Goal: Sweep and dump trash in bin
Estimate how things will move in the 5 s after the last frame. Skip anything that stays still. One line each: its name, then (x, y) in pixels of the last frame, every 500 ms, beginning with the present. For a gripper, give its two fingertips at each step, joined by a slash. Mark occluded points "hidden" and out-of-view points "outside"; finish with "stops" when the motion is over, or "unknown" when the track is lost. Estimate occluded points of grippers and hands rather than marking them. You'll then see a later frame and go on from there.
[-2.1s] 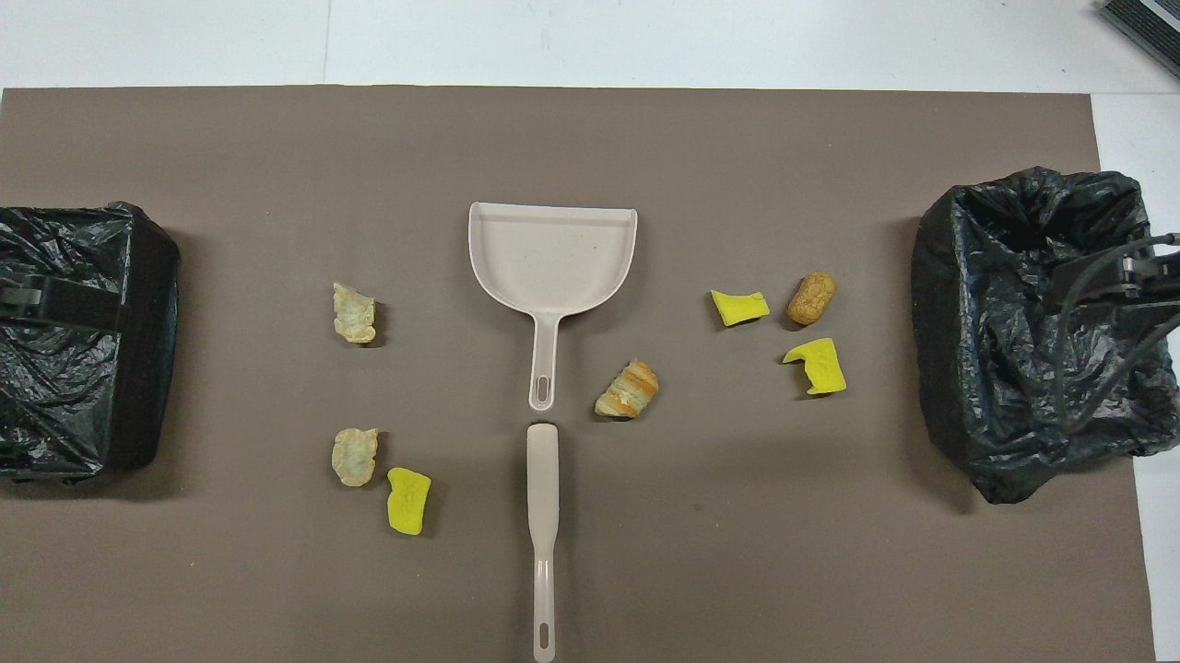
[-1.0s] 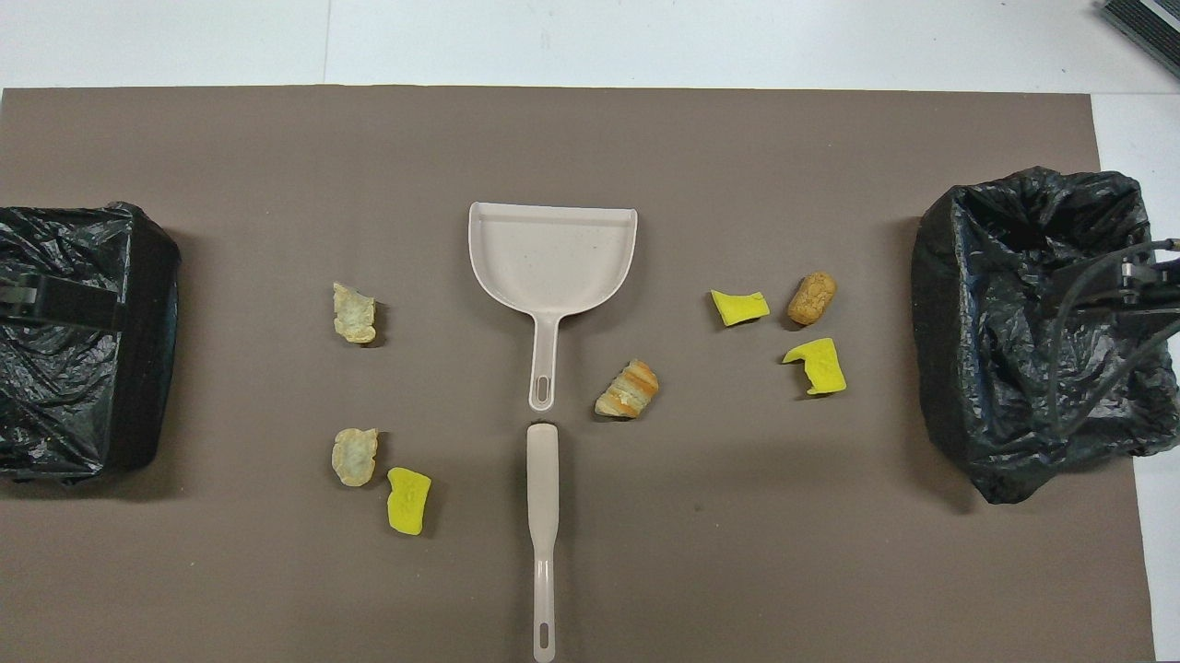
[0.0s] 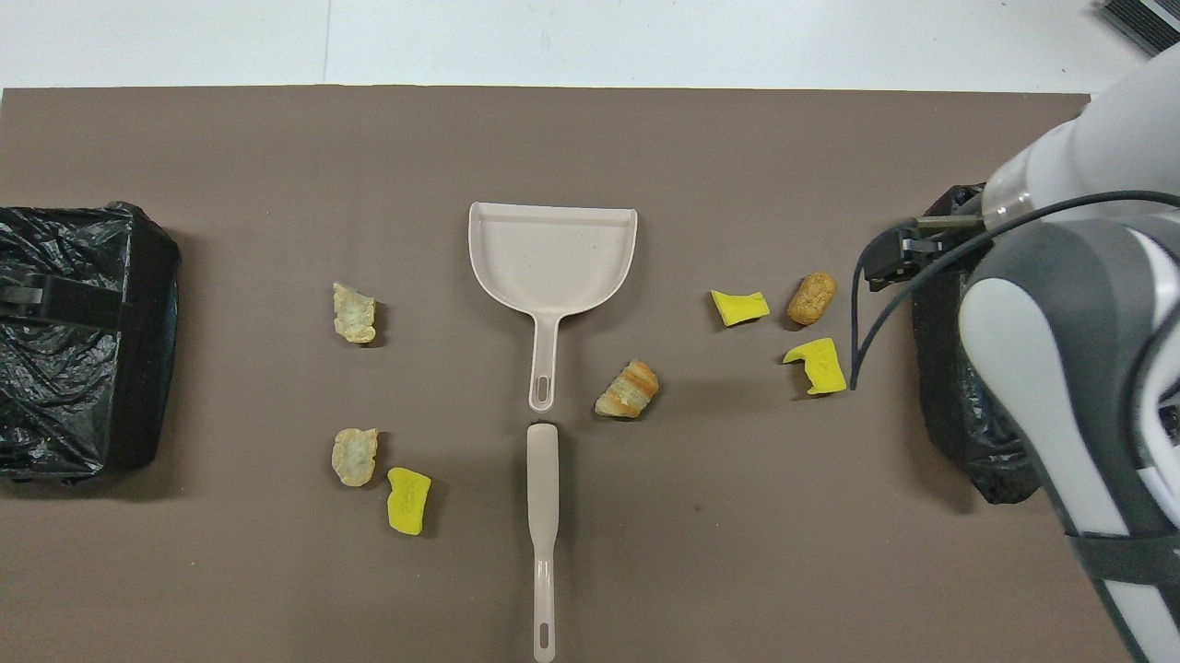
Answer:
beige dustpan: (551, 287) (551, 287) (551, 287) (551, 287) (551, 287) (551, 287) (569, 276) (614, 240) (645, 222) (627, 258) (594, 305)
beige hand brush: (542, 540) (542, 540) (542, 540) (542, 540) (542, 540) (542, 540) (542, 540) (542, 540) (524, 525) (454, 484) (357, 456)
left gripper: (122, 296)/(116, 326) (255, 362)/(248, 392) (406, 480)/(398, 509) (514, 558)/(497, 578) (555, 600)/(527, 605) (554, 611)/(532, 611) (551, 611)/(535, 611) (551, 611)/(535, 611) (533, 594)/(516, 594) (465, 544)/(447, 545) (373, 508)/(355, 511)
right gripper: (863, 252)/(872, 282) (719, 241)/(725, 269) (584, 266)/(587, 294) (531, 317)/(554, 328) (527, 345)/(560, 345) (532, 351)/(557, 351) (550, 342)/(570, 343) (609, 309)/(629, 308) (676, 290)/(694, 283) (707, 313)/(719, 297) (679, 338)/(686, 320)

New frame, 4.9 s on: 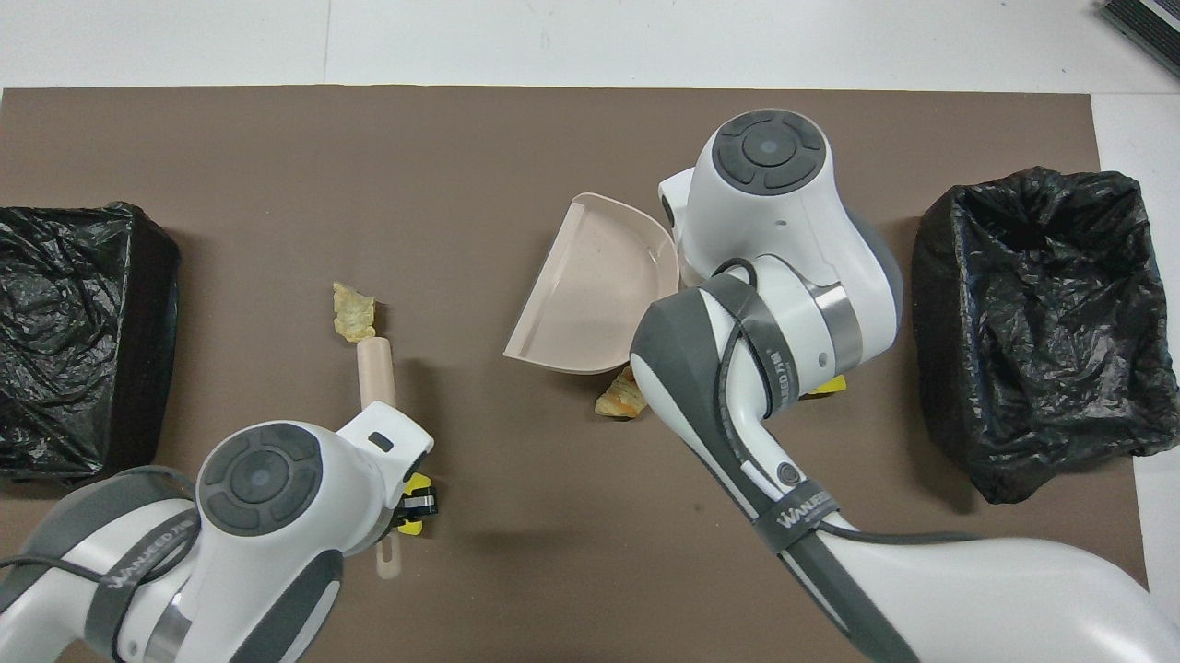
beige dustpan: (616, 289) (549, 342) (561, 374) (586, 416) (581, 413) (581, 405) (583, 399) (590, 391) (596, 383) stops
beige hand brush: (380, 457) (306, 457) (285, 491) (354, 567) (390, 559) (428, 511) (467, 504) (487, 479) (456, 434) (403, 411) (329, 394)
pale pastry piece: hidden (354, 455) (354, 455) (354, 454) (359, 443) (396, 384) stops
yellow and green sponge piece: (407, 501) (407, 501) (407, 501) (407, 501) (407, 501) (450, 449) (485, 439) (502, 418) (480, 374) (442, 350) (384, 337)
left gripper: (395, 512)/(376, 514) (325, 504)/(306, 508) (304, 535)/(286, 541) (384, 603)/(367, 613) (421, 593)/(405, 602) (448, 560)/(430, 566) (482, 559)/(463, 562) (499, 538)/(481, 539) (464, 493)/(445, 493) (401, 472)/(381, 469) (314, 459)/(296, 453)
right gripper: (706, 326)/(714, 308) (624, 367)/(628, 349) (635, 389)/(636, 370) (660, 409)/(656, 390) (655, 406)/(651, 387) (653, 402)/(651, 384) (655, 403)/(654, 385) (662, 402)/(662, 384) stops

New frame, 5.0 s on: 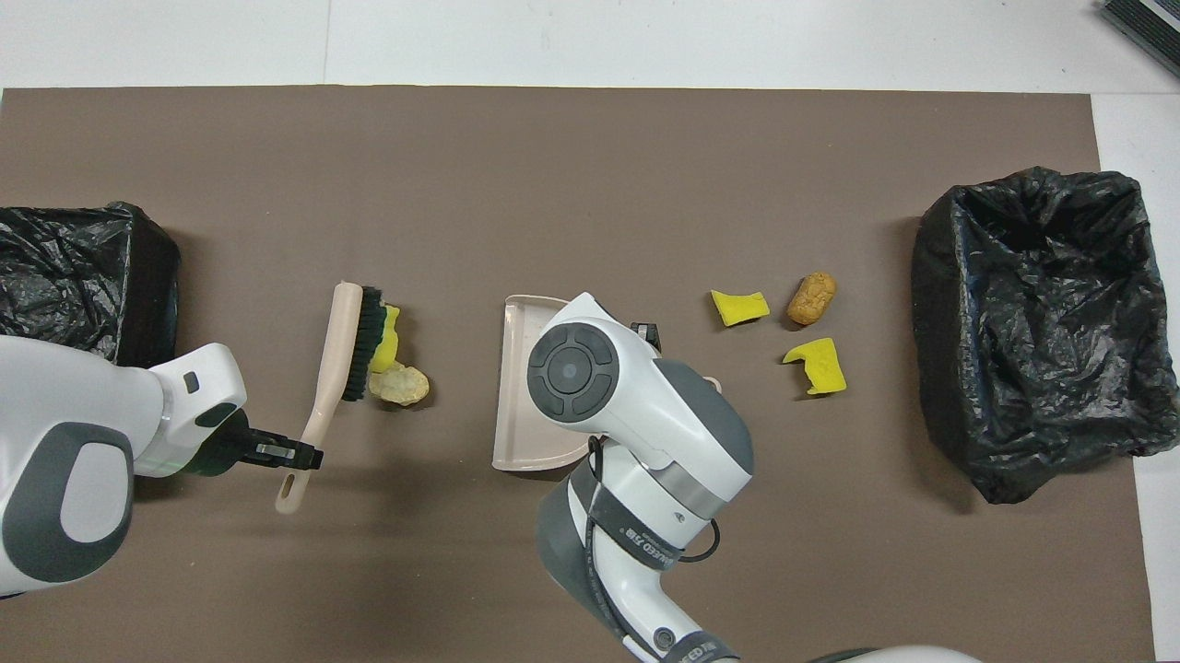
beige dustpan: (596, 383) (596, 383) (596, 383) (596, 383) (596, 383) (593, 384) (583, 387) (576, 394) (591, 410) (597, 417) (599, 422)
beige hand brush: (328, 394) (313, 382) (293, 360) (336, 384) (395, 413) (463, 443) (484, 447) (448, 481) (413, 526) (418, 524) (468, 469)
pale pastry piece: hidden (359, 310) (349, 297) (379, 314) (436, 339) (498, 367) hidden (531, 385) (539, 400) (543, 409) (542, 412)
pale pastry piece: (398, 383) (398, 383) (398, 383) (403, 391) (429, 422) (464, 456) (462, 455) (457, 459) (447, 458) (446, 457) (491, 423)
yellow and green sponge piece: (383, 337) (369, 332) (337, 325) (378, 340) (434, 364) (502, 392) (529, 392) (487, 405) (456, 413) (454, 414) (496, 377)
left gripper: (313, 459)/(295, 453) (299, 446)/(281, 441) (283, 425)/(265, 421) (329, 443)/(310, 440) (391, 470)/(372, 467) (463, 502)/(444, 498) (488, 504)/(468, 501) (464, 527)/(445, 529) (437, 563)/(419, 569) (443, 561)/(424, 569) (493, 513)/(474, 520)
right gripper: (667, 398)/(667, 379) (667, 398)/(667, 379) (667, 398)/(667, 379) (667, 398)/(667, 379) (667, 398)/(667, 379) (666, 401)/(666, 382) (659, 410)/(661, 391) (654, 420)/(656, 401) (667, 410)/(664, 392) stops

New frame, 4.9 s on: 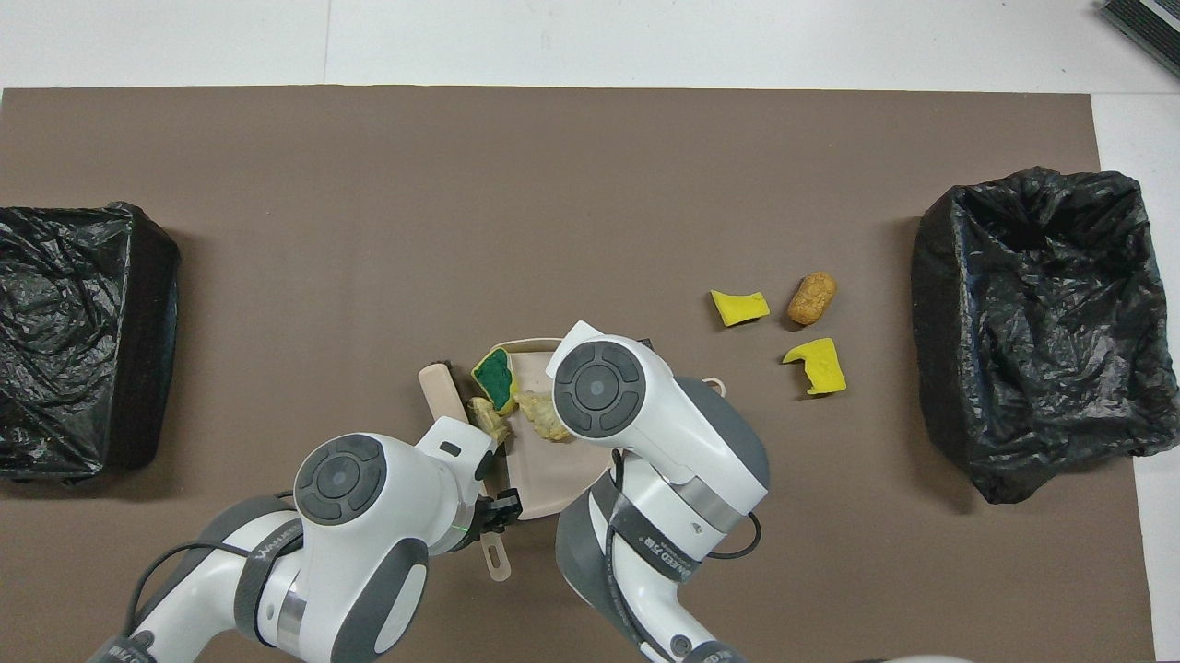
beige dustpan: (599, 422) (596, 422) (587, 403) (691, 362) (803, 320) (935, 300) (1046, 301) (1178, 314) (1178, 346) (1178, 346) (1151, 313)
beige hand brush: (465, 470) (486, 468) (468, 473) (450, 493) (433, 515) (431, 518) (438, 529) (465, 568) (511, 593) (517, 598) (522, 600)
pale pastry piece: (542, 413) (544, 411) (587, 409) (703, 369) (824, 327) (954, 310) (1070, 312) (1178, 322) hidden (1136, 370) hidden
pale pastry piece: (489, 424) (508, 422) (542, 422) (656, 382) (775, 340) (902, 321) (1013, 323) (1149, 336) (1155, 362) (1094, 379) (1086, 381)
yellow and green sponge piece: (494, 378) (509, 374) (542, 370) (651, 328) (766, 284) (895, 264) (1006, 265) (1144, 275) (1152, 305) (1120, 317) hidden
left gripper: (490, 512)/(472, 519) (507, 517)/(488, 521) (481, 524)/(463, 525) (462, 547)/(443, 547) (443, 570)/(424, 570) (441, 573)/(422, 573) (448, 583)/(430, 583) (476, 625)/(458, 627) (526, 656)/(508, 658) (535, 656)/(517, 659) (543, 646)/(523, 649)
right gripper: (673, 411)/(669, 392) (671, 412)/(667, 394) (668, 404)/(666, 385) (797, 359)/(795, 340) (935, 311)/(933, 293) (1083, 296)/(1081, 278) outside outside outside outside outside

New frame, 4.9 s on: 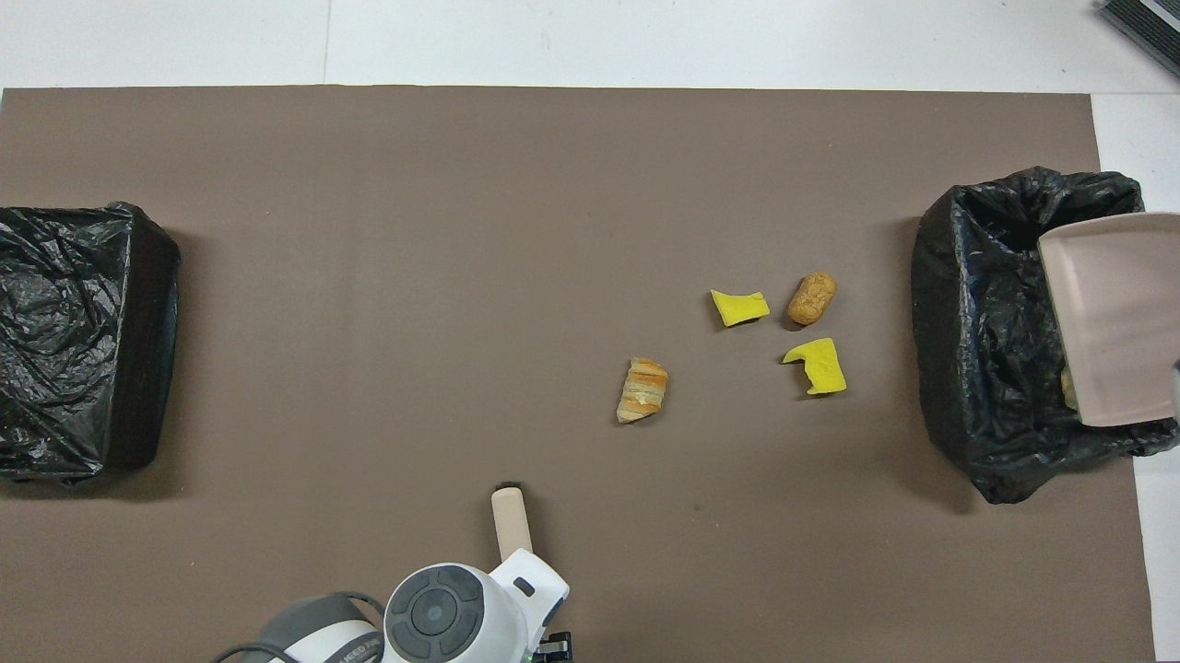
beige dustpan: (1162, 315) (1088, 301) (874, 283) (749, 271) (668, 284) (597, 297) (555, 306) stops
left gripper: (542, 652)/(524, 656) (551, 607)/(518, 611) (448, 468)/(444, 494) (315, 392)/(312, 420) (197, 355)/(192, 386) (118, 333)/(112, 367) (98, 337)/(92, 372) (96, 343)/(89, 378) (101, 342)/(93, 377) (125, 333)/(118, 366) (405, 308)/(395, 336)
right gripper: outside outside (979, 315)/(985, 297) (823, 336)/(836, 323) (696, 351)/(714, 345) (592, 363)/(613, 362) (542, 369)/(562, 369) (529, 370)/(557, 370) (520, 377)/(555, 377) (495, 471)/(529, 471) (511, 650)/(544, 647)

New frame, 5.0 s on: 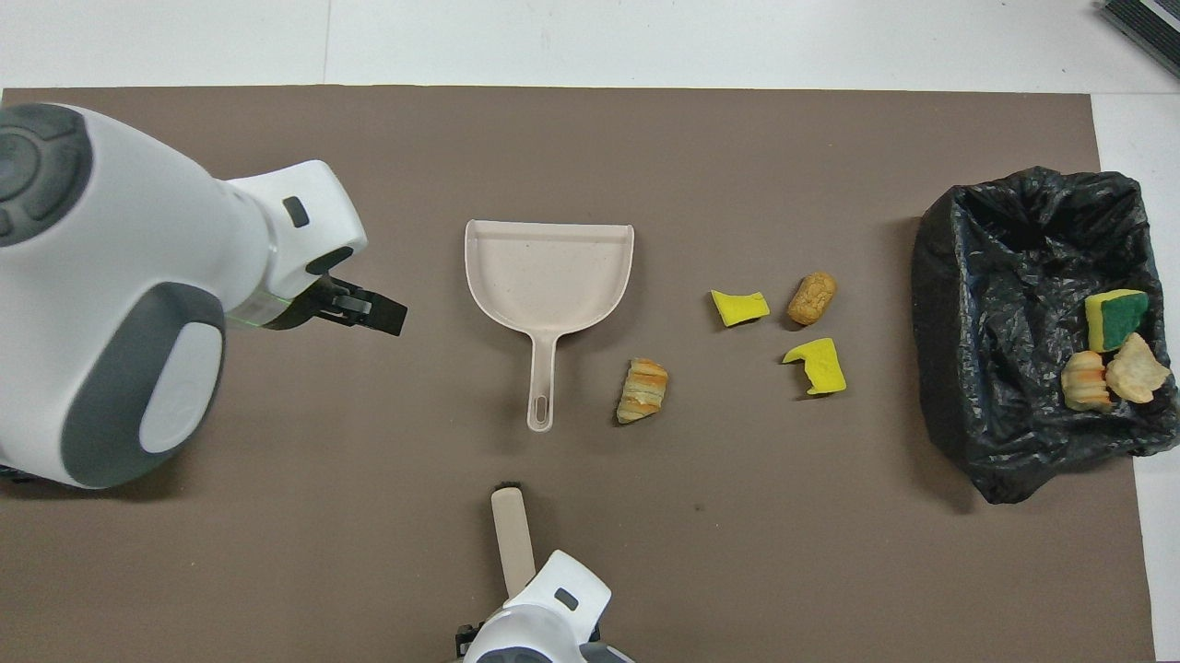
beige dustpan: (548, 306) (548, 306) (548, 306) (548, 306) (548, 306) (552, 299) (548, 288) (521, 277) (502, 306) (491, 345) (485, 368)
beige hand brush: (520, 600) (520, 600) (520, 600) (520, 600) (525, 600) (577, 563) (651, 524) (735, 464) (837, 400) (869, 374) (847, 376)
left gripper: (407, 308)/(398, 335) (556, 361)/(547, 389) (560, 378)/(538, 388) (559, 390)/(527, 387) (552, 387)/(532, 385) (547, 380)/(528, 377) (530, 371)/(512, 365) (475, 365)/(460, 355) (423, 381)/(411, 368) (394, 406)/(385, 391) (385, 423)/(378, 407)
right gripper: (511, 652)/(544, 648) outside outside outside outside (577, 637)/(596, 637) (642, 594)/(661, 594) (730, 520)/(748, 519) (835, 443)/(853, 440) (867, 410)/(886, 407) (845, 414)/(863, 409)

